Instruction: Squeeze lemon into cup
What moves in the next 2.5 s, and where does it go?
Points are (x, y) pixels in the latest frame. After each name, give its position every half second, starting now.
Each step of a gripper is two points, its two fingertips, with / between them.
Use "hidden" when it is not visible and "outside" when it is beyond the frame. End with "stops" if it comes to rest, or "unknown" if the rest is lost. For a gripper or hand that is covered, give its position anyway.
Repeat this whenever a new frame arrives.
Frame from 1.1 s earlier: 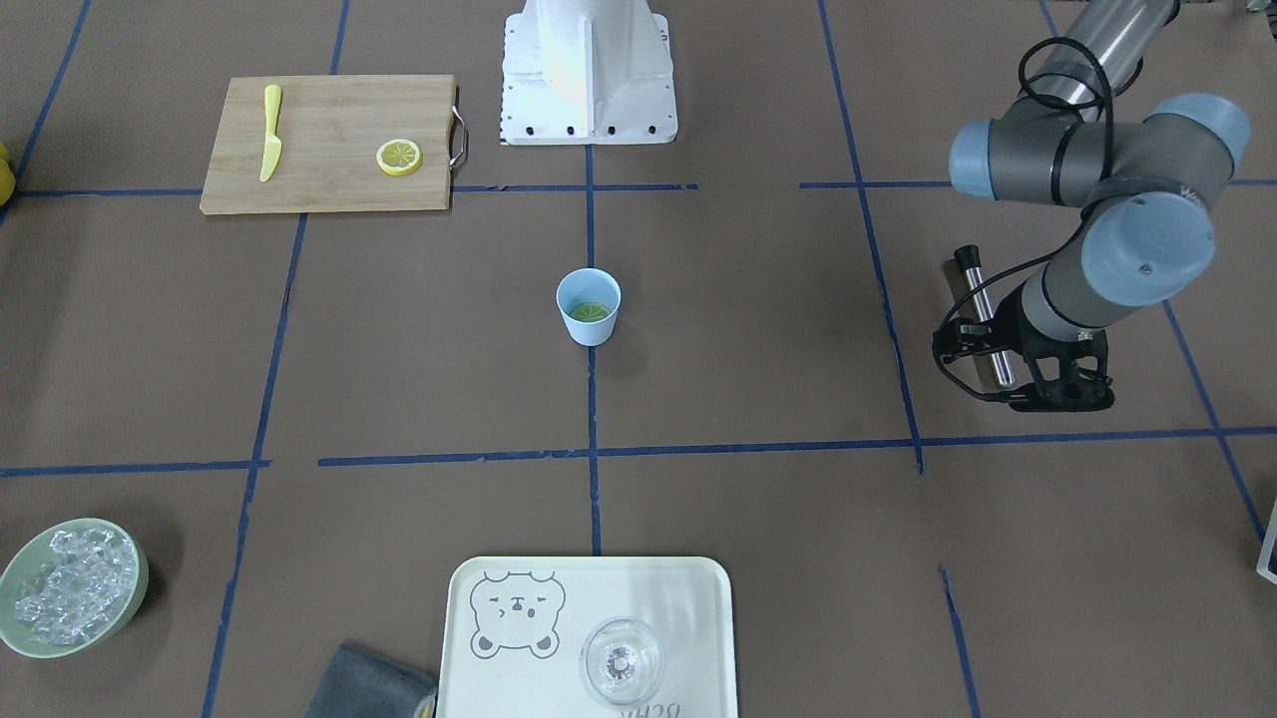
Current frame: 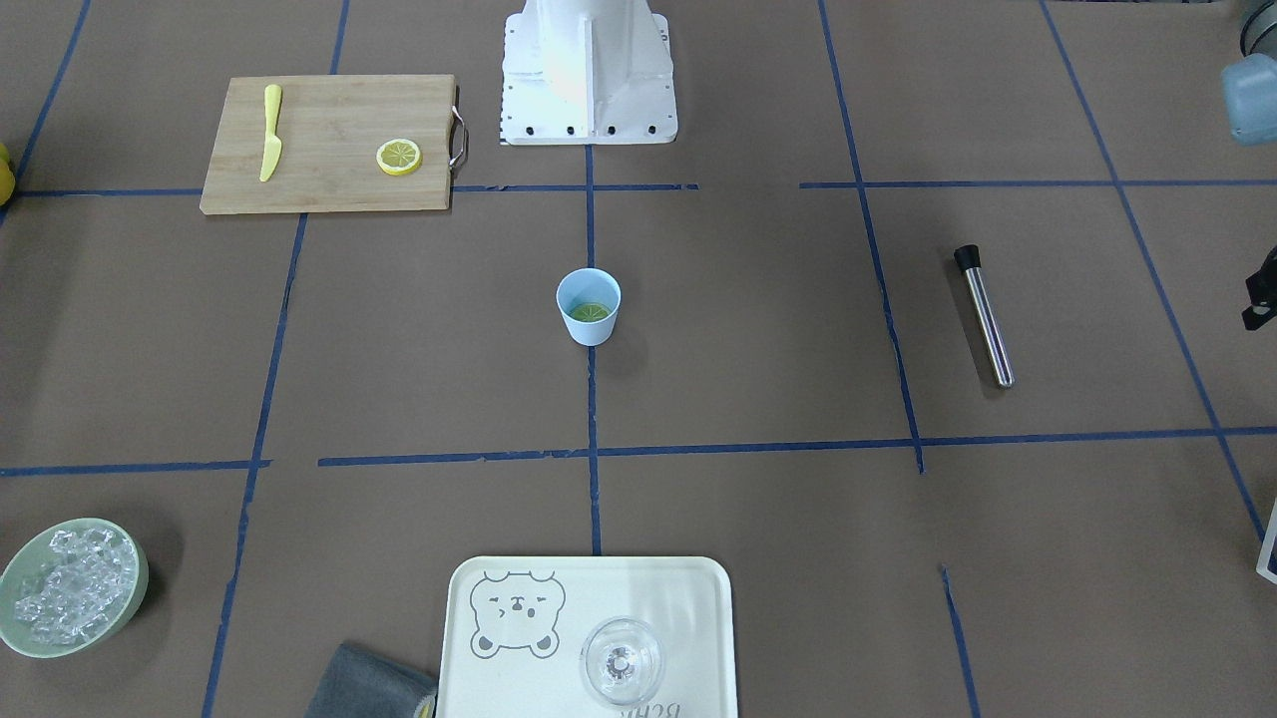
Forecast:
robot's left gripper: outside/(1251, 323) outside outside stops

